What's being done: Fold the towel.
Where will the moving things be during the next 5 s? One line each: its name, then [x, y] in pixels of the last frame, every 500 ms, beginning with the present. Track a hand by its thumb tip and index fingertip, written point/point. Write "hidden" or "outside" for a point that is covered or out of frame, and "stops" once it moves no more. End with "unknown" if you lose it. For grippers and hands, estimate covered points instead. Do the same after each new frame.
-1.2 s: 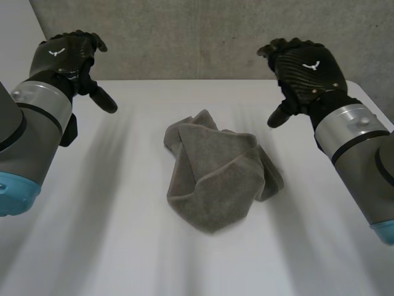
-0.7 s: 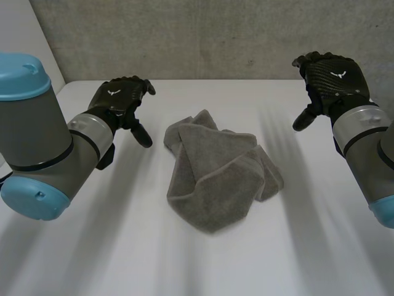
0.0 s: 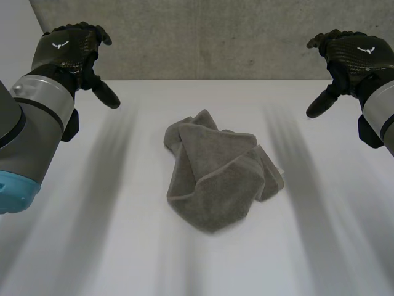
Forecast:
gray towel: [217, 171] [217, 171] [217, 171] [217, 169] [220, 167] [224, 164] [229, 168] [220, 82] [218, 103] [217, 151] [225, 159]
left five-fingered robot hand: [116, 105]/[110, 43] [125, 111]/[124, 51] [142, 169]/[160, 122] [158, 210]/[180, 168] [166, 203]/[182, 172] [172, 187]/[182, 167] [168, 171]/[174, 160] [147, 49]/[154, 33] [146, 99]/[156, 79] [151, 191]/[163, 168] [140, 202]/[148, 182]
right five-fingered robot hand: [310, 115]/[308, 46] [308, 117]/[306, 49] [265, 162]/[247, 113] [248, 174]/[236, 148] [262, 170]/[252, 149] [281, 165]/[271, 145] [312, 193]/[294, 172] [331, 48]/[324, 29] [331, 77]/[325, 61] [328, 151]/[319, 137] [339, 164]/[331, 150]

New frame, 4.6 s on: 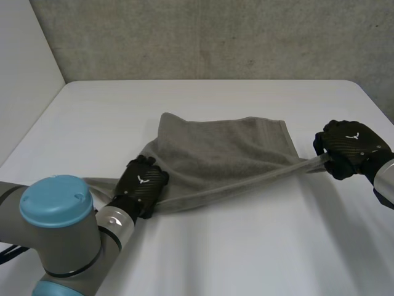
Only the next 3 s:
gray towel: [217, 161] [227, 159] [229, 154] [221, 128] [218, 88] [220, 127] [223, 149]
left five-fingered robot hand: [151, 210]/[164, 186] [137, 200]/[144, 181] [114, 170]/[118, 154] [85, 100]/[90, 82] [94, 66]/[98, 49] [91, 124]/[98, 110] [81, 145]/[90, 132]
right five-fingered robot hand: [327, 165]/[318, 152] [342, 164]/[334, 150] [352, 152]/[344, 136] [358, 99]/[348, 84] [348, 55]/[341, 44] [352, 117]/[345, 104] [372, 132]/[365, 120]

